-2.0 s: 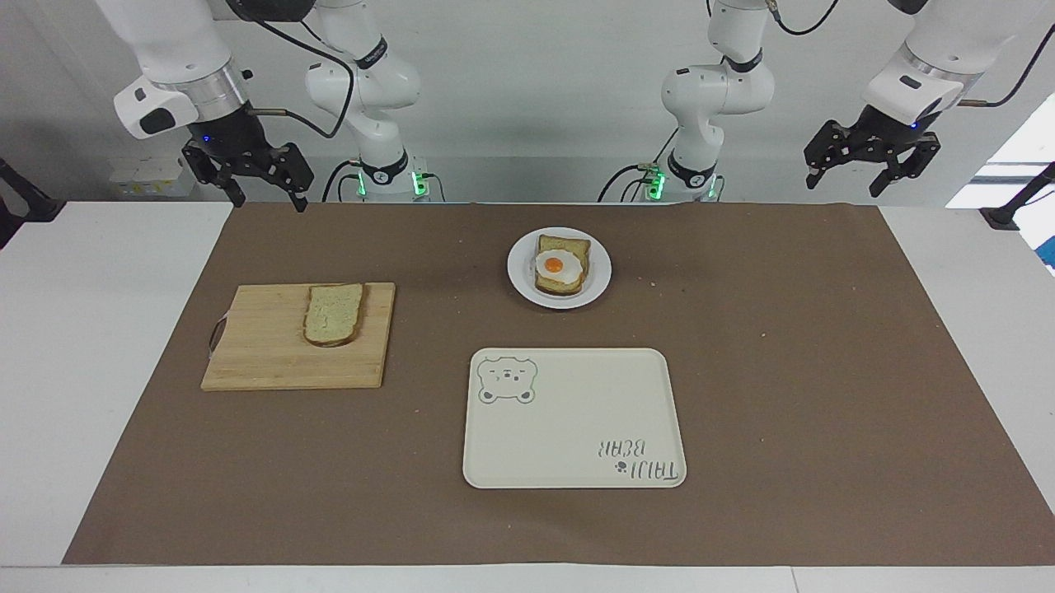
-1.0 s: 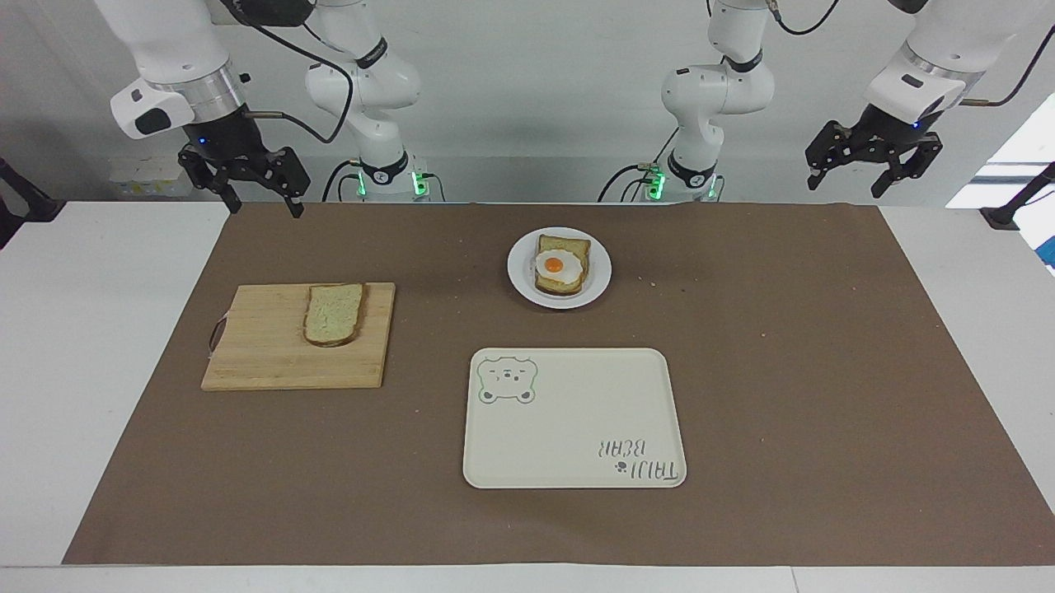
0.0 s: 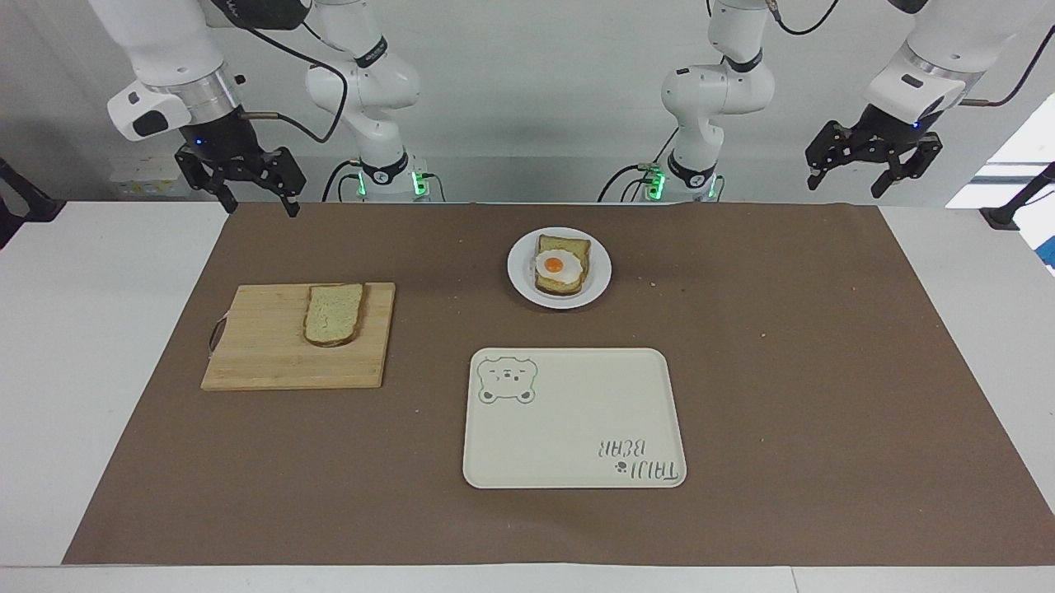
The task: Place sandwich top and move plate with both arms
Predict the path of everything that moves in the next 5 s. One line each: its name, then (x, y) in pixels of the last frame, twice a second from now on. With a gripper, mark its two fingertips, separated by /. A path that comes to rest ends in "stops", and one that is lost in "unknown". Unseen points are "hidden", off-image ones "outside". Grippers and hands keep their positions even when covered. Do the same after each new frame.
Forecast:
robot's right gripper: (237, 207)/(296, 211) (249, 256)/(302, 261) (256, 297)/(307, 301) (270, 315)/(317, 316) (284, 324)/(328, 320) (285, 325)/(327, 320) (298, 326)/(326, 322) (307, 326)/(317, 325) (309, 326)/(315, 325) (304, 325)/(310, 325) (306, 304)/(312, 303)

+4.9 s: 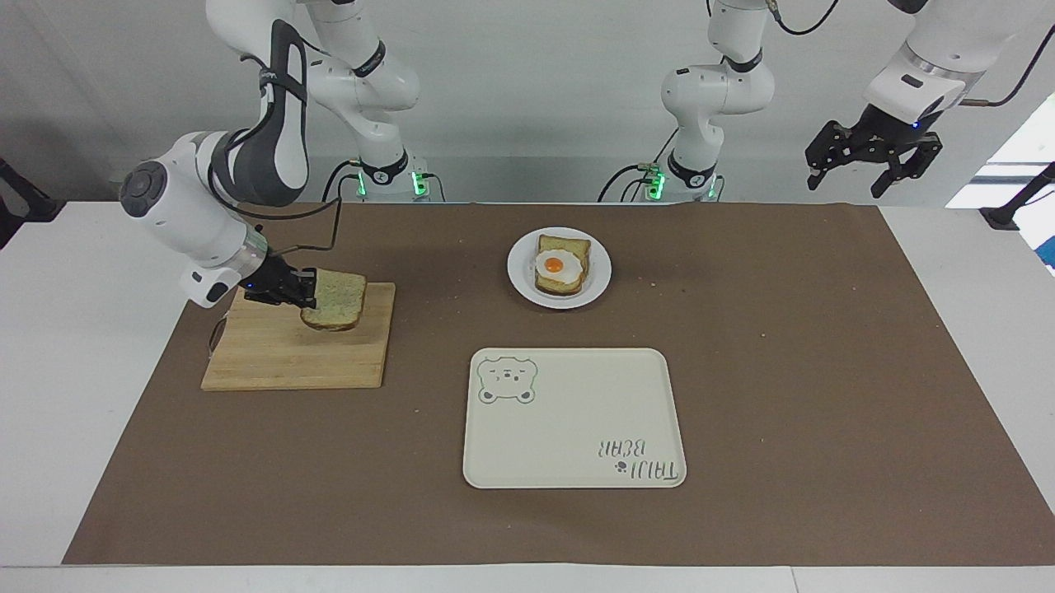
plain bread slice: (333, 300) (368, 290) (419, 279) (487, 266) (544, 252) (565, 255) stops
robot's right gripper: (304, 309)/(310, 308) (333, 296)/(339, 294) (387, 287)/(392, 286) (455, 271)/(460, 270) (520, 255)/(525, 253) (538, 255)/(543, 254) (544, 264)/(549, 263) (537, 269)/(547, 267) (506, 284)/(548, 277) (470, 299)/(516, 292) (424, 292)/(473, 289)

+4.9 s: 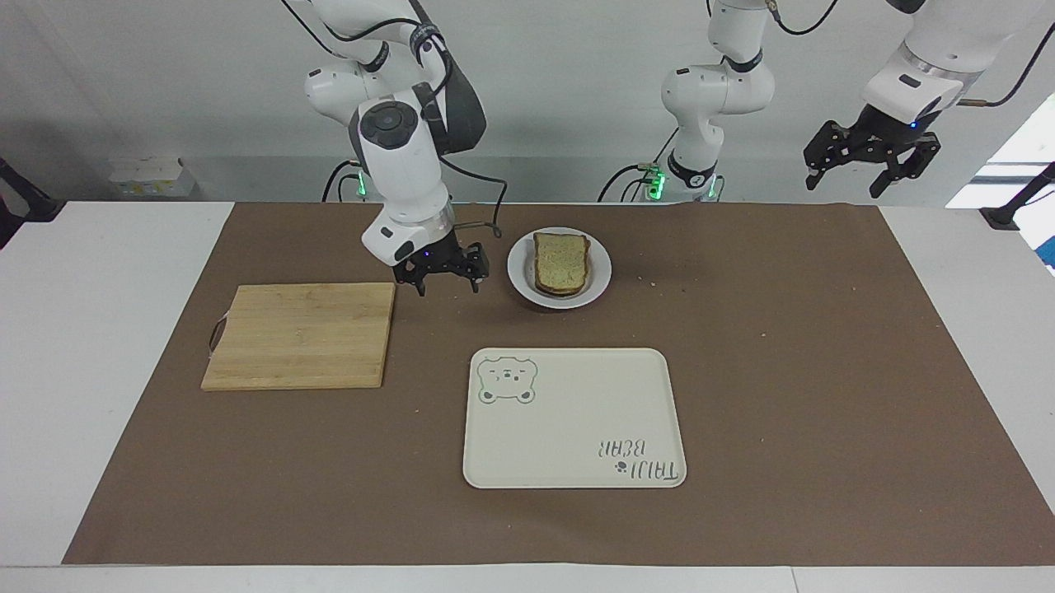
robot's left gripper: (813, 186)/(873, 192) (806, 185)/(864, 194) (780, 182)/(830, 199) (746, 221)/(788, 240) (718, 235)/(757, 253) (689, 253)/(717, 275) (662, 279)/(678, 299) (645, 283)/(654, 296) (634, 290)/(640, 301) (616, 285)/(621, 293) (614, 283)/(619, 291)
robot's right gripper: (430, 293)/(478, 290) (388, 276)/(439, 275) (337, 239)/(390, 243) (289, 219)/(347, 223) (245, 201)/(306, 202) (236, 192)/(296, 193) (228, 192)/(289, 194) (231, 192)/(292, 194) (232, 192)/(292, 194) (232, 192)/(293, 194) (244, 193)/(305, 193)

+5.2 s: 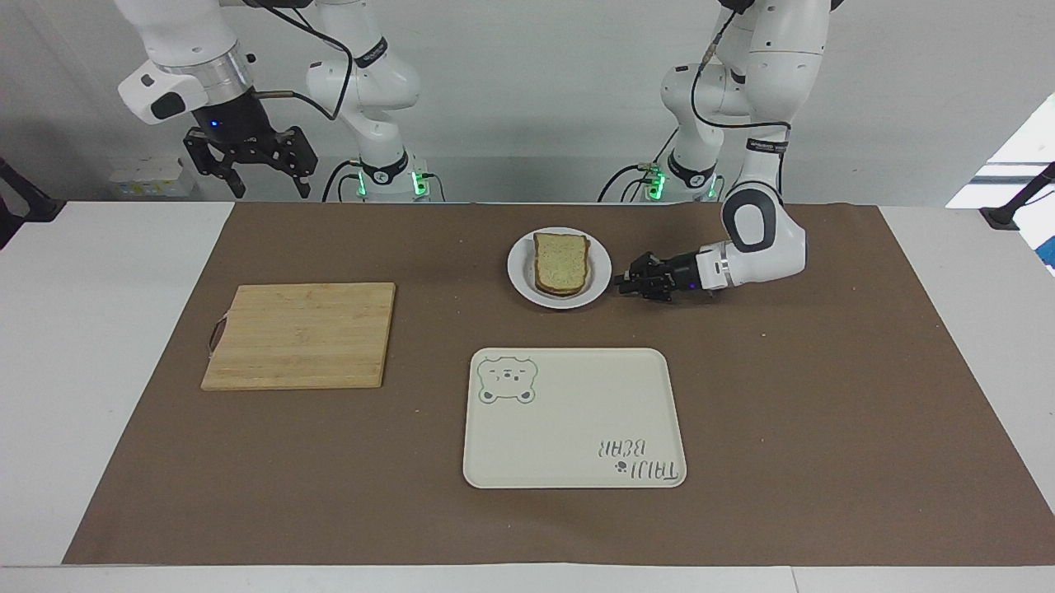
plain bread slice: (562, 262) (562, 262) (562, 262) (562, 262) (561, 264) (565, 271) (571, 291) (581, 336) (586, 397) (580, 396) (565, 398)
round white plate: (559, 269) (559, 269) (559, 269) (559, 269) (560, 271) (565, 278) (569, 297) (579, 343) (586, 405) (580, 404) (564, 406)
bread slice with fried egg: (560, 267) (560, 267) (560, 267) (560, 267) (561, 269) (565, 276) (571, 296) (581, 341) (586, 402) (580, 401) (565, 403)
robot's left gripper: (612, 282)/(617, 290) (608, 278)/(612, 285) (603, 274)/(606, 279) (604, 275)/(604, 276) (605, 276)/(605, 277) (617, 289)/(618, 290) (632, 322)/(632, 323) (645, 362)/(646, 362) (645, 396)/(646, 396) (631, 394)/(632, 395) (620, 398)/(622, 399)

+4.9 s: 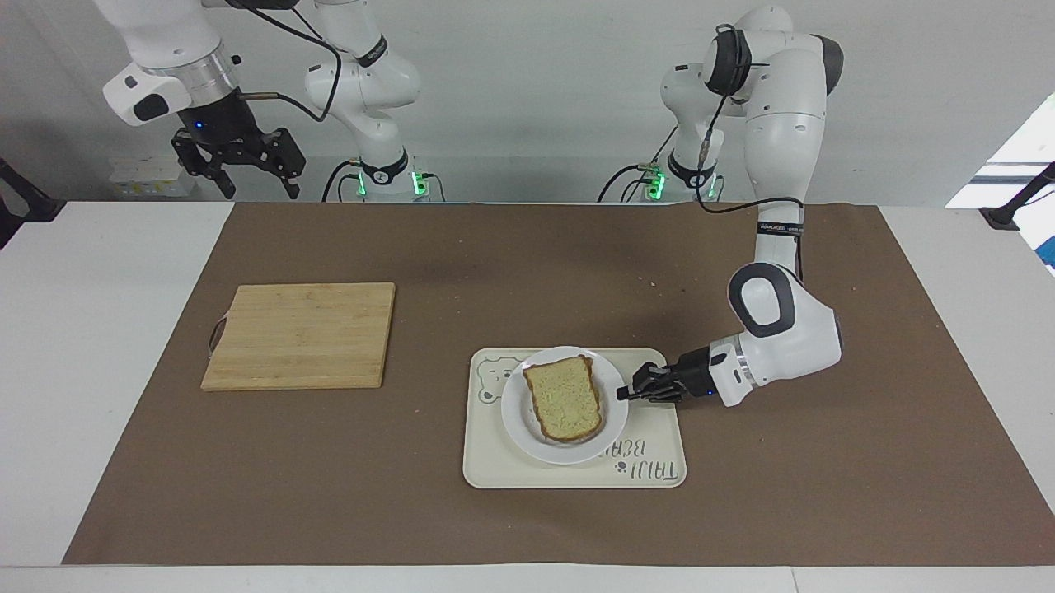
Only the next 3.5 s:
robot's left gripper: (620, 398)/(621, 399) (626, 396)/(636, 402) (666, 358)/(691, 368) (737, 283)/(793, 297) (805, 194)/(866, 203) (817, 153)/(880, 161) (819, 172)/(881, 180) (813, 179)/(873, 187)

